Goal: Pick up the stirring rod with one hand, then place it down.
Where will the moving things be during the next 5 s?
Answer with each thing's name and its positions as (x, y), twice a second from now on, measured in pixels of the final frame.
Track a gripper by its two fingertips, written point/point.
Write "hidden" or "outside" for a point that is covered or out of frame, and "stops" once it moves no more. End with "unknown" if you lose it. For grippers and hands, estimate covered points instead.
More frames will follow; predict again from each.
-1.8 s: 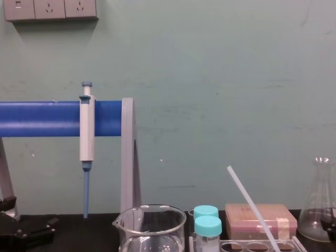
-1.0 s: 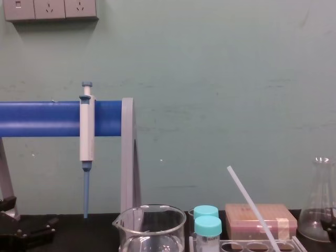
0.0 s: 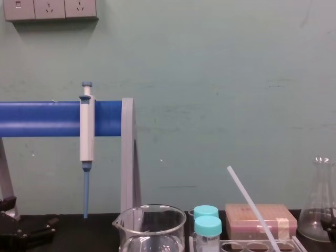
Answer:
white translucent stirring rod: (263, 223) (263, 223) (263, 223) (263, 223) (263, 223) (263, 223) (263, 223) (263, 223) (264, 223) (266, 222) (270, 219)
right black gripper: (322, 224)/(335, 205) (311, 208)/(335, 186) (274, 199)/(304, 173) (251, 196)/(278, 171) (243, 197)/(268, 174) (237, 198)/(260, 178) (231, 200)/(252, 181) (232, 198)/(249, 183) (234, 195)/(246, 185) (238, 193)/(247, 187) (242, 188)/(249, 185)

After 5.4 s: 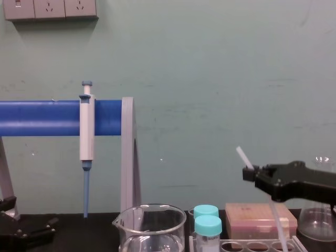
white translucent stirring rod: (272, 206) (277, 157) (287, 140) (304, 142) (307, 148) stops
right black gripper: (245, 174)/(252, 171) (251, 122)/(259, 119) (266, 104)/(276, 101) (288, 104)/(300, 101) (292, 109)/(303, 106) stops

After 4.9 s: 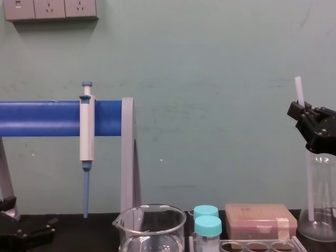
white translucent stirring rod: (307, 149) (307, 149) (297, 152) (281, 169) (275, 184) (272, 196) (270, 204) (269, 209) (267, 215) (264, 223) (264, 223)
right black gripper: (291, 108)/(303, 106) (291, 108)/(303, 106) (281, 112)/(292, 110) (264, 129)/(275, 127) (257, 144)/(268, 142) (253, 157)/(263, 155) (251, 163)/(261, 160) (250, 167)/(259, 163) (248, 171)/(258, 167) (240, 172)/(261, 166) (236, 174)/(267, 165)

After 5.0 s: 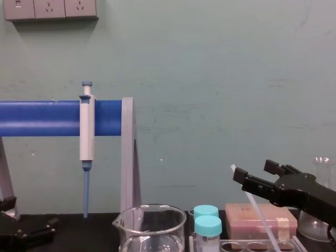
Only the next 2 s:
right black gripper: (236, 174)/(267, 165) (271, 149)/(310, 144) (299, 180)/(335, 172) (298, 189)/(335, 178) (298, 188)/(335, 178)

